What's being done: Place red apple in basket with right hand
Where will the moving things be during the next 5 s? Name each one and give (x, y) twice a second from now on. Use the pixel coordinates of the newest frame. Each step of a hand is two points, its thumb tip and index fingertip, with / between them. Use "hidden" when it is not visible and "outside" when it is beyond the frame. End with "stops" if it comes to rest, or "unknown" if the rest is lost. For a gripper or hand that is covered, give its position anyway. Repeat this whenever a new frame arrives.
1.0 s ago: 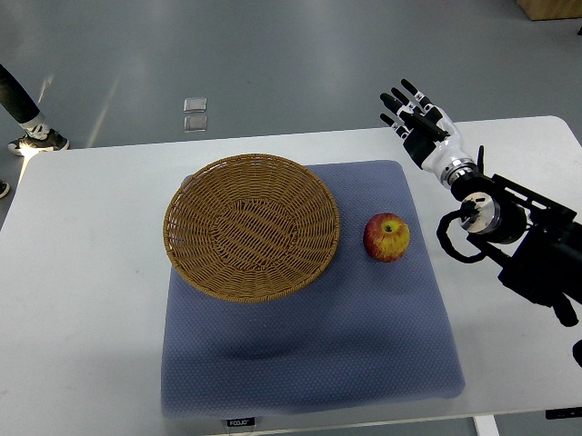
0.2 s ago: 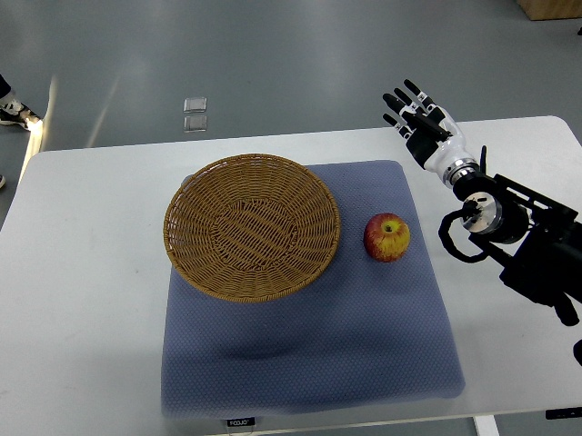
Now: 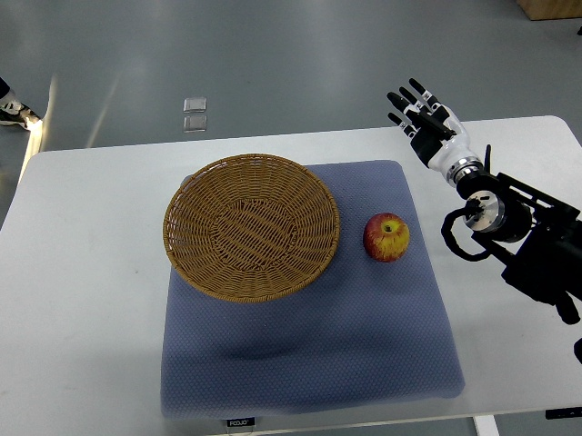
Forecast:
red apple: (387, 237) (387, 237) (387, 237) (387, 237) (387, 237) (387, 237) (387, 237) (387, 237) (387, 238) (381, 235) (339, 197)
black and white robot hand: (390, 95)/(412, 81) (389, 94)/(411, 79) (401, 54)/(425, 28) (391, 128)/(376, 65) (396, 175)/(362, 116) (404, 215)/(357, 170) (412, 255)/(352, 223) (415, 257)/(356, 225) (408, 262)/(353, 231) (394, 255)/(354, 232) (354, 217)/(311, 194)

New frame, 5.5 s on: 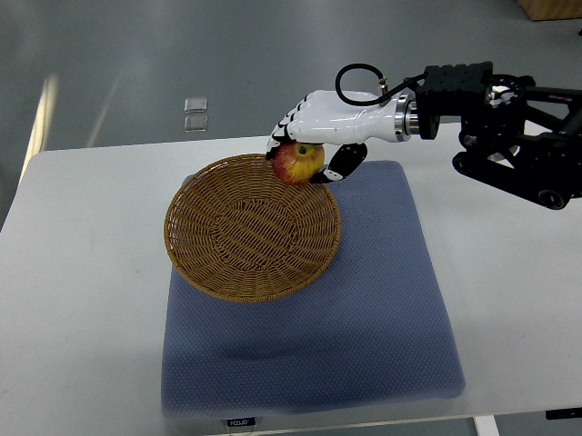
red apple: (297, 159) (276, 213) (279, 231) (276, 233) (274, 235) stops
black and white robot hand: (313, 180)/(268, 156) (290, 232)/(247, 211) (294, 251)/(252, 228) outside outside outside outside (441, 33)/(466, 33) (402, 59)/(424, 51) (398, 71)/(420, 61) (401, 75)/(424, 66)

